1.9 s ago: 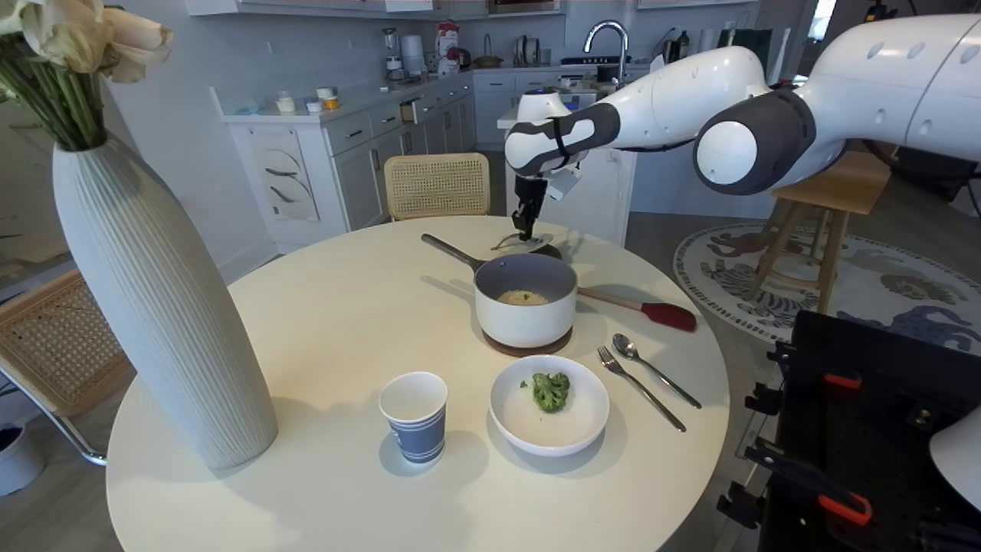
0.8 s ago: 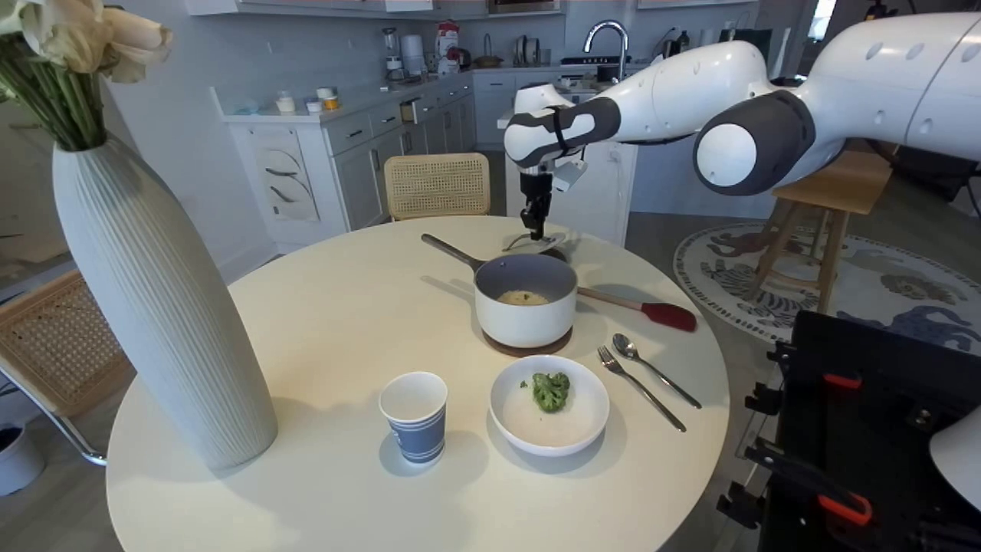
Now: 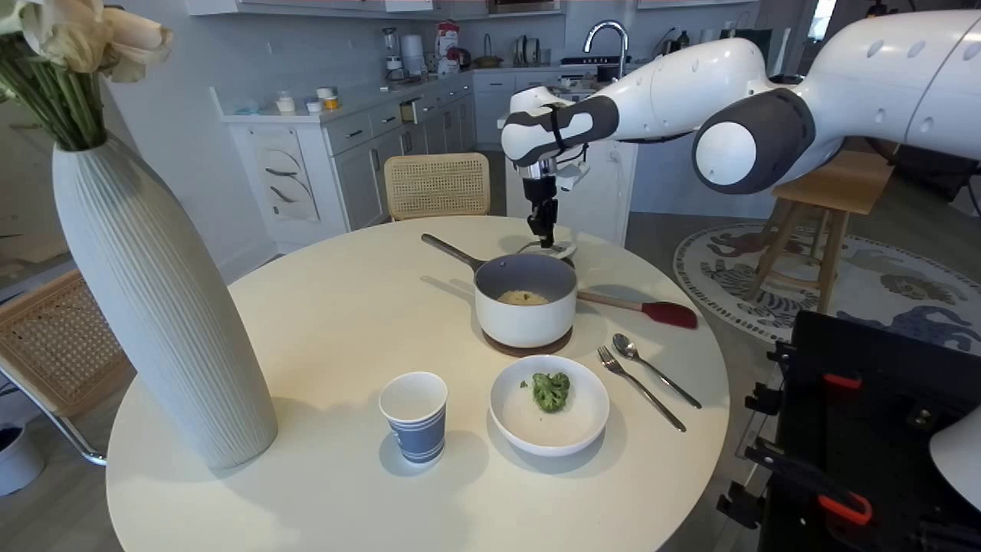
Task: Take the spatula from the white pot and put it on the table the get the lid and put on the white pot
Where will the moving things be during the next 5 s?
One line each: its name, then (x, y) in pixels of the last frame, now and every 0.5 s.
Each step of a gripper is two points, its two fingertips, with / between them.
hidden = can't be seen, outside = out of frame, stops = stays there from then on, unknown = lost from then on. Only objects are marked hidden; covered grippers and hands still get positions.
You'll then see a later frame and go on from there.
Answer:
white pot lid with metal handle: (544, 256) (550, 269) (549, 271) (549, 271) (549, 271) (549, 271) (548, 271) (546, 271) (537, 253) (527, 237) (523, 228)
gripper: (549, 242)/(546, 246) (556, 240)/(551, 247) (551, 224)/(540, 240) (545, 233)/(533, 249) (545, 242)/(533, 256) (553, 252)/(542, 266) (551, 260)/(546, 267) (551, 262)/(548, 266) (546, 249)/(543, 252) (536, 230)/(533, 234) (531, 220)/(528, 224)

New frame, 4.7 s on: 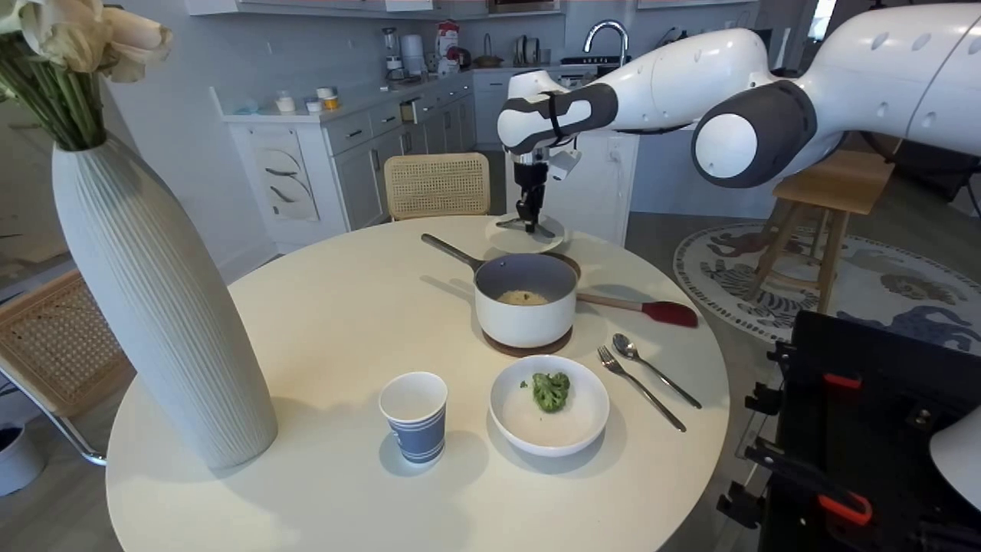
white pot lid with metal handle: (524, 233) (522, 225) (520, 217) (511, 220) (506, 228) (502, 236) (500, 244) (502, 252) (504, 261) (501, 272) (504, 274)
gripper: (534, 227)/(531, 231) (530, 216)/(528, 220) (528, 209)/(526, 212) (515, 214)/(512, 217) (501, 224)/(499, 227) (503, 228)/(501, 231) (510, 229)/(508, 233) (514, 235)/(513, 237) (513, 251)/(512, 254) (511, 266)/(509, 269) (517, 266)/(516, 269)

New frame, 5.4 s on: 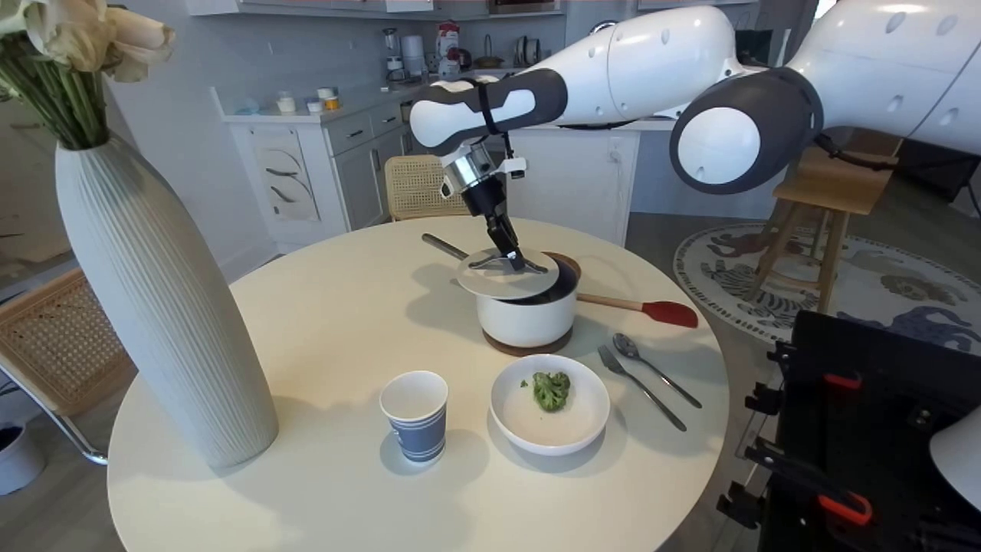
white pot lid with metal handle: (507, 273) (512, 274) (516, 276) (519, 276) (525, 276) stops
gripper: (520, 266)/(520, 269) (525, 268)/(525, 270) (528, 269)/(529, 271) (533, 270)/(534, 272) (539, 268)/(540, 270) (544, 266)/(545, 268) (544, 266)/(545, 268) (542, 268)/(544, 270) (541, 269)/(542, 271) (536, 266)/(541, 270) (531, 262)/(536, 268)

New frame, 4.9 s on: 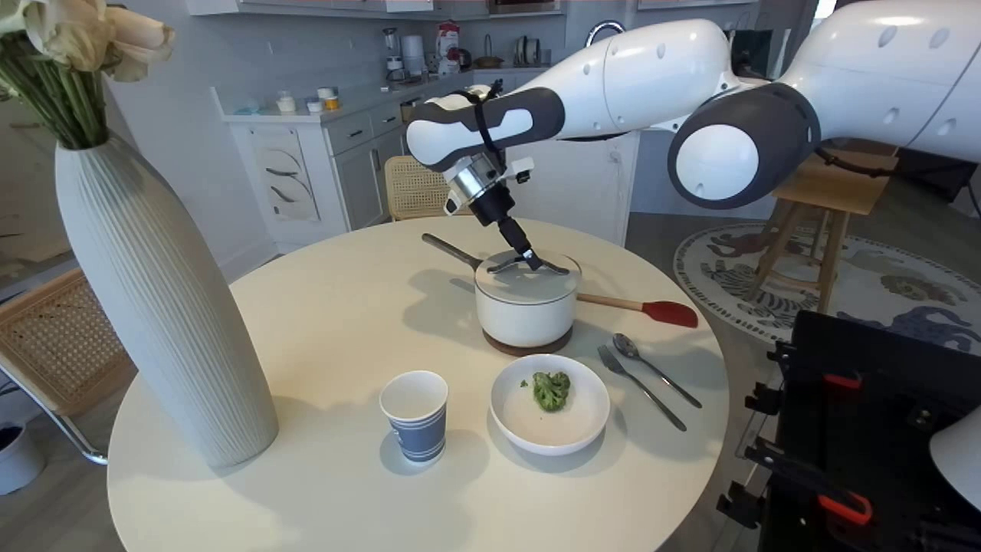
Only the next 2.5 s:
gripper: (532, 262)/(538, 268) (518, 254)/(524, 264) (508, 250)/(515, 262) (495, 229)/(501, 242) (485, 184)/(487, 197) (476, 152)/(475, 164)

